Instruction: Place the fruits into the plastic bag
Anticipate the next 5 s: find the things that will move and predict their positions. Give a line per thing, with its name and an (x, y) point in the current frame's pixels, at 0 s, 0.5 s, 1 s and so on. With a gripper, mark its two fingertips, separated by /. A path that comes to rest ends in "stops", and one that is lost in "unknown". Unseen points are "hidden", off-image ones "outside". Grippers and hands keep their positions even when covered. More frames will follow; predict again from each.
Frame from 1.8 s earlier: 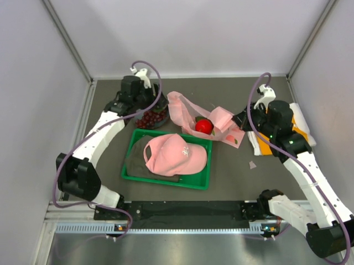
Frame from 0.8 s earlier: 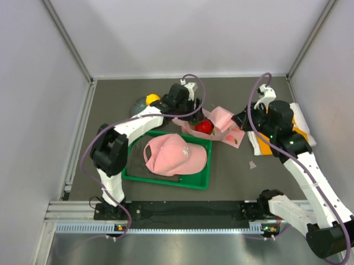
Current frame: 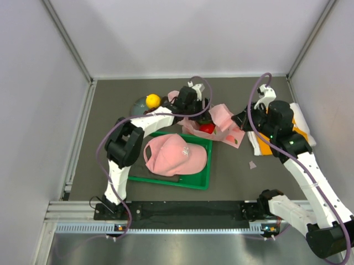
robot's left gripper: (203, 118)/(215, 118) (200, 121)/(215, 121) (197, 113)/(212, 114) (184, 111)/(200, 114) (153, 105)/(170, 104) (139, 108)/(157, 106) (141, 113)/(158, 112) (144, 113)/(160, 115) (144, 115)/(160, 116) (146, 116)/(157, 117) (146, 116)/(154, 117)

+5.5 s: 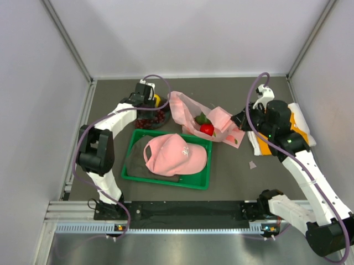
bunch of red grapes: (150, 118) (150, 116) (148, 113) (159, 111) (181, 114) (192, 116) (200, 114) (205, 115) (205, 118) stops
dark purple round fruit: (164, 103) (163, 108) hidden hidden hidden (159, 113) hidden hidden hidden hidden (159, 113)
robot's left gripper: (145, 116)/(152, 117) (143, 112)/(148, 112) (141, 106)/(146, 106) (153, 104)/(156, 105) (180, 107)/(183, 108) (193, 109)/(196, 111) (208, 102)/(210, 103) (205, 113)/(208, 114) (199, 115)/(208, 118) (189, 107)/(204, 112) (151, 102)/(168, 100)

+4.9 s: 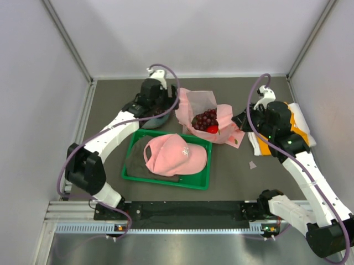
dark purple round fruit: (159, 113) (159, 113) (159, 113) (159, 114) (158, 114) (157, 112) (157, 107) (169, 104) (189, 103) (198, 103) (201, 107)
robot's left gripper: (162, 100)/(179, 101) (147, 108)/(163, 105) (149, 112)/(164, 108) (151, 115)/(164, 111) (153, 114)/(163, 111) (151, 113)/(162, 110) (151, 108)/(162, 106) (162, 103)/(174, 102) (184, 101)/(196, 103) (193, 106)/(204, 108) (196, 106)/(207, 107)

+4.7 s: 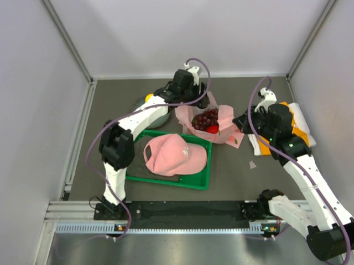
dark purple round fruit: (203, 103) (200, 110) (199, 111) (197, 111) (195, 111) (194, 110) (194, 110) (193, 107) hidden hidden hidden
dark green avocado: (197, 121) (197, 121) (197, 121) (197, 121) (197, 121) (197, 121) (197, 121) (197, 119) (198, 114) (199, 112) hidden
robot's left gripper: (197, 102)/(208, 103) (194, 108)/(205, 109) (193, 109)/(207, 111) (192, 108)/(207, 110) (187, 99)/(203, 102) (166, 97)/(182, 96) (174, 106)/(185, 103) (184, 99)/(184, 99) (183, 75)/(183, 75) (172, 92)/(184, 90) (146, 86)/(163, 83)
robot's right gripper: (234, 119)/(234, 119) (236, 120)/(236, 120) (236, 120)/(236, 120) (234, 121)/(235, 121) (217, 125)/(227, 123) (211, 122)/(221, 118) (209, 123)/(215, 120) (215, 111)/(215, 111) (231, 96)/(231, 96) (229, 108)/(229, 108) (229, 109)/(229, 109)

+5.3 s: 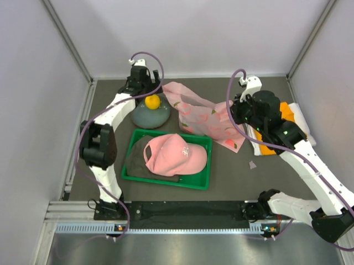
yellow lemon: (153, 102) (153, 102) (153, 102) (153, 102) (153, 102) (152, 103) (138, 89) (170, 83) (192, 96) (204, 106) (215, 106)
robot's left gripper: (143, 92)/(160, 88) (154, 96)/(169, 93) (145, 89)/(156, 85) (143, 93)/(159, 89) (143, 100)/(159, 98) (146, 104)/(157, 102) (131, 106)/(145, 102) (165, 86)/(180, 87) (192, 100)/(205, 103) (199, 109)/(211, 112) (210, 105)/(221, 107)

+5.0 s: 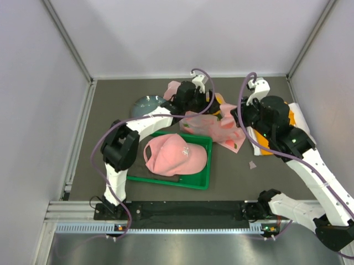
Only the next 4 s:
pink plastic bag: (207, 117) (207, 117) (209, 117) (209, 116) (208, 116) (208, 109) (209, 98) (205, 102) (201, 106)
yellow lemon: (215, 106) (216, 118) (218, 117) (218, 117) (219, 117) (219, 116) hidden hidden hidden
robot's left gripper: (210, 105)/(221, 107) (207, 109)/(221, 112) (194, 96)/(211, 100) (154, 90)/(172, 88) (167, 99)/(175, 98) (177, 67)/(177, 67) (177, 57)/(177, 57) (170, 69)/(181, 68) (143, 67)/(161, 65)
robot's right gripper: (232, 111)/(232, 111) (232, 111)/(232, 111) (232, 112)/(232, 112) (232, 112)/(232, 112) (231, 112)/(231, 112) (232, 82)/(232, 82) (241, 71)/(241, 71) (233, 95)/(237, 94) (229, 91)/(250, 87)

